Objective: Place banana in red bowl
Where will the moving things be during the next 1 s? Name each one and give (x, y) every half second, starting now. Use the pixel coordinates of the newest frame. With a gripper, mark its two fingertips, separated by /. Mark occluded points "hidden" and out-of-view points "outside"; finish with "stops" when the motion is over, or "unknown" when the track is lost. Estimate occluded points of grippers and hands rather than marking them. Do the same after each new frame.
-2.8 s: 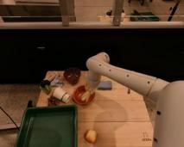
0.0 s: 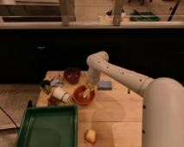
robot's right gripper: (89, 90)/(89, 89) (90, 90)/(89, 89) (92, 92)/(83, 87)

